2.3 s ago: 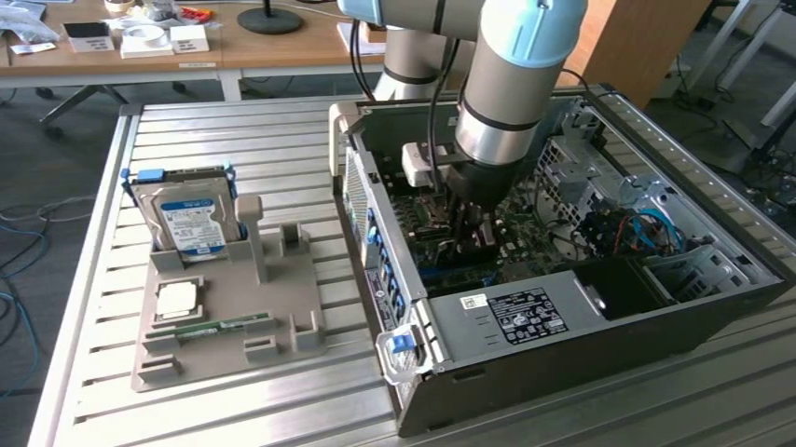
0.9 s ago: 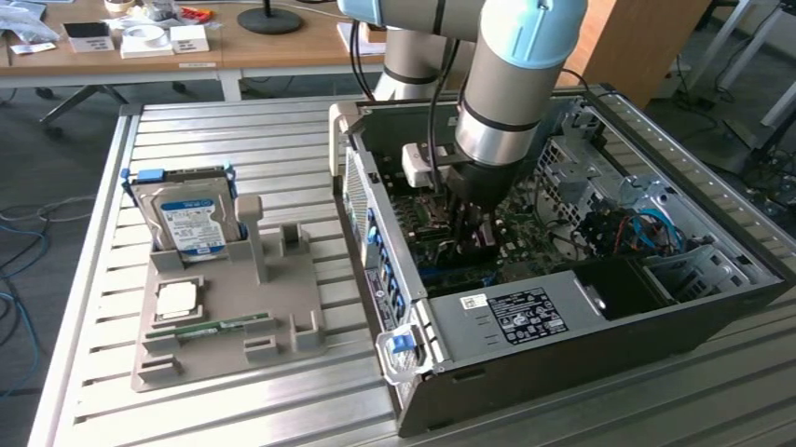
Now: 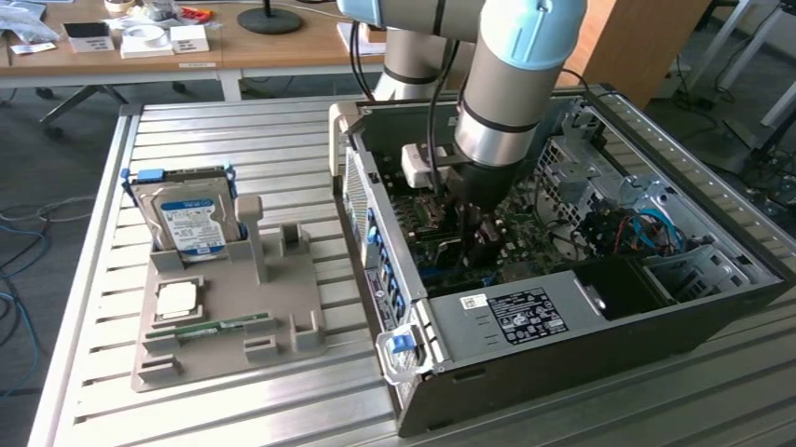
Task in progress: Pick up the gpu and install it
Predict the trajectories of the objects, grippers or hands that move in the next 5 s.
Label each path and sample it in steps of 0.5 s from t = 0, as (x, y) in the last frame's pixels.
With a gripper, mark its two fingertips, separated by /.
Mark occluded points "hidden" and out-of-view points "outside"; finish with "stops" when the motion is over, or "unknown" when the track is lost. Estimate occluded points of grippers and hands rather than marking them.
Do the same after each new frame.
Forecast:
gripper: (454, 238)/(460, 254) (452, 219)/(468, 261) (453, 213)/(470, 255) (455, 206)/(472, 249) (457, 199)/(474, 242) (458, 193)/(476, 236) (461, 185)/(479, 228) stops

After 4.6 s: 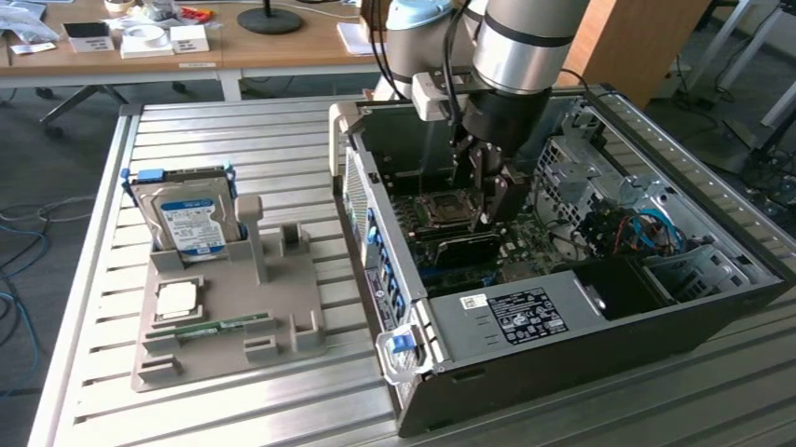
gripper: (462, 180)/(481, 224) (462, 180)/(481, 224) (463, 185)/(479, 221) (465, 195)/(474, 216) (465, 195)/(474, 216) (465, 195)/(474, 216) (466, 196)/(474, 215) (468, 202)/(471, 209) stops

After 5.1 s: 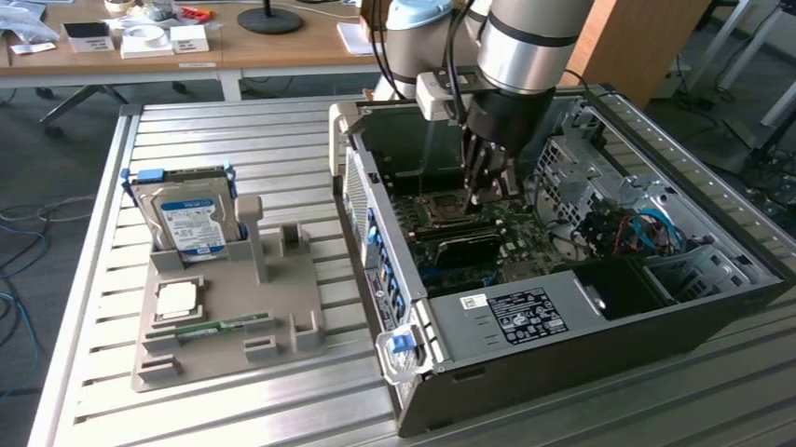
gripper: (473, 205)/(473, 205) (472, 207)/(472, 208) (471, 211)/(471, 211) (470, 212)/(471, 212) (469, 216)/(469, 217) (468, 218)/(468, 218) stops

